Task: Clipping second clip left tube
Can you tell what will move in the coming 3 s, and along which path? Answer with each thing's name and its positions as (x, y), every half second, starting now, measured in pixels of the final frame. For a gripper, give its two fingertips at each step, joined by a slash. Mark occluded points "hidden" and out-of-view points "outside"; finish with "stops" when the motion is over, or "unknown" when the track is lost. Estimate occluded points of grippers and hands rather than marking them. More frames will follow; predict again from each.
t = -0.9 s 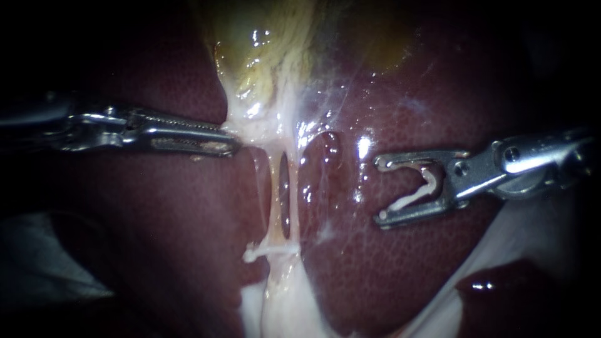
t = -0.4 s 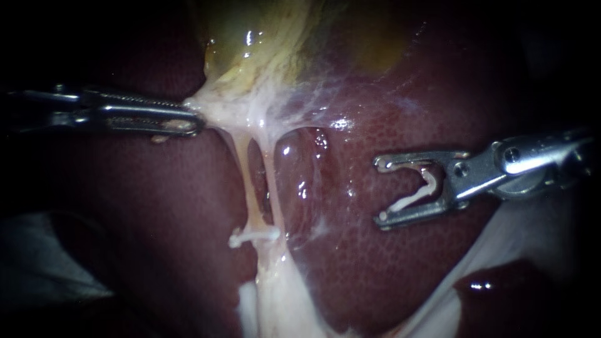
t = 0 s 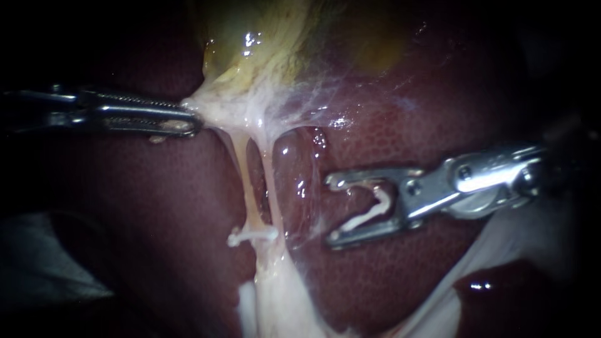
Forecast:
white surgical clip: (366, 206) (300, 224) (289, 218) (273, 228) (257, 238) (247, 237) (240, 228)
white surgical clip: (253, 236) (254, 236) (253, 236) (250, 242) (247, 247) (247, 251) (250, 253)
right gripper: (328, 180)/(328, 242) (268, 200)/(265, 256) (260, 197)/(258, 246) (241, 210)/(243, 257) (221, 222)/(227, 267) (210, 228)/(216, 261) (206, 228)/(208, 243)

